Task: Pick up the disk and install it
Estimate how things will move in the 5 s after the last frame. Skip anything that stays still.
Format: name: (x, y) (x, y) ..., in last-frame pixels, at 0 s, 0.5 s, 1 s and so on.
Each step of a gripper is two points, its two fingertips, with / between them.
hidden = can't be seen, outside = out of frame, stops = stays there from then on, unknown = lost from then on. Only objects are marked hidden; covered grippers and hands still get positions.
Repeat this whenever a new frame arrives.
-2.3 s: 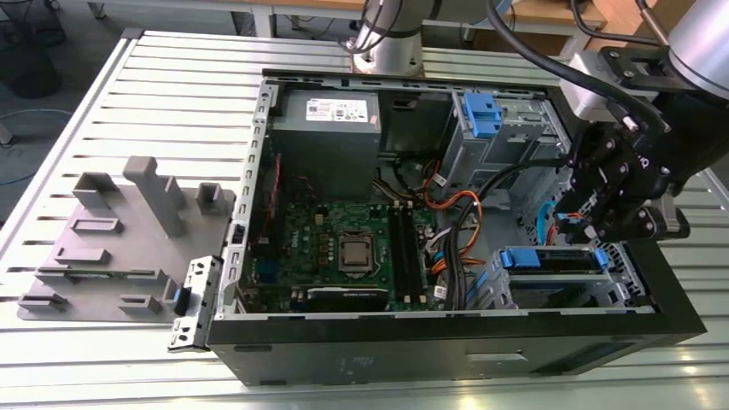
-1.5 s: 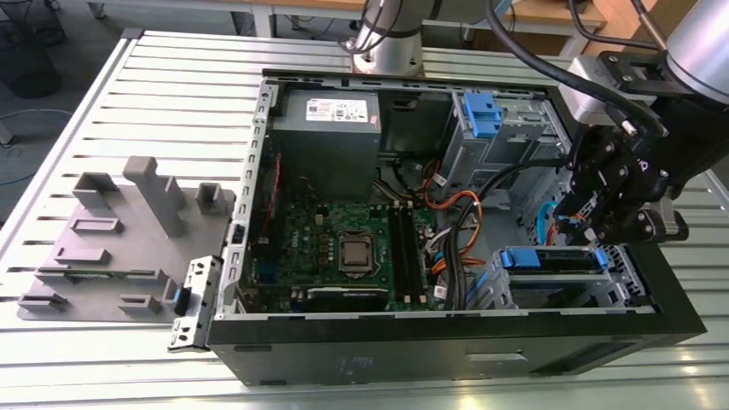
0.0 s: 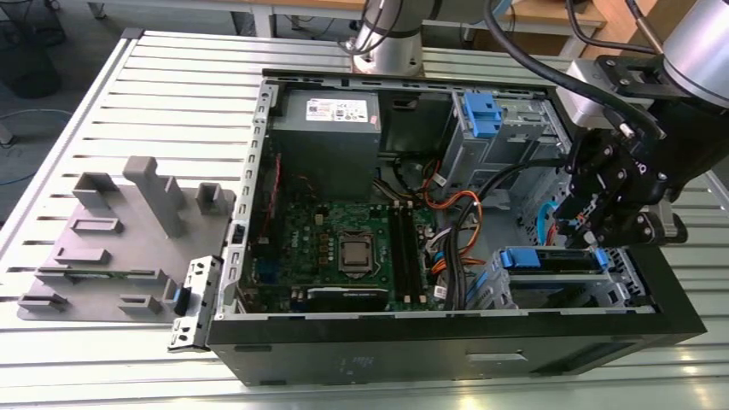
black robot gripper: (552, 216)/(565, 246) (553, 219)/(563, 243) (554, 221)/(562, 241) (555, 224)/(560, 238) (556, 227)/(559, 237) (556, 228)/(558, 237) (556, 228)/(558, 237) (556, 229)/(558, 238) (557, 231)/(559, 240) stops

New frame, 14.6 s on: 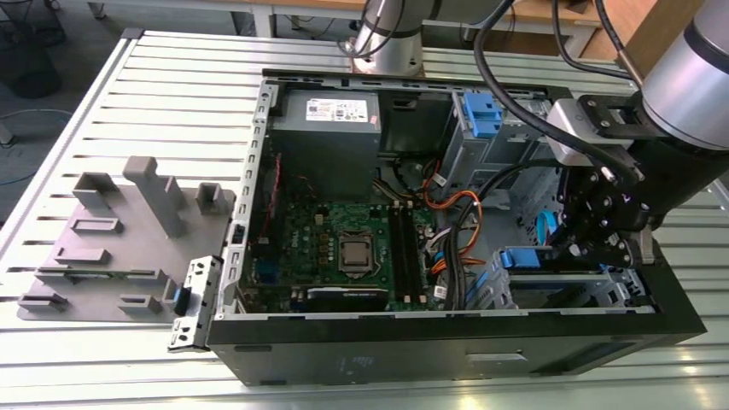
black robot gripper: (547, 239)/(552, 254) (550, 237)/(556, 252) (554, 235)/(559, 251) (557, 232)/(563, 249) (560, 230)/(566, 247) (565, 230)/(571, 247) (568, 230)/(574, 247) stops

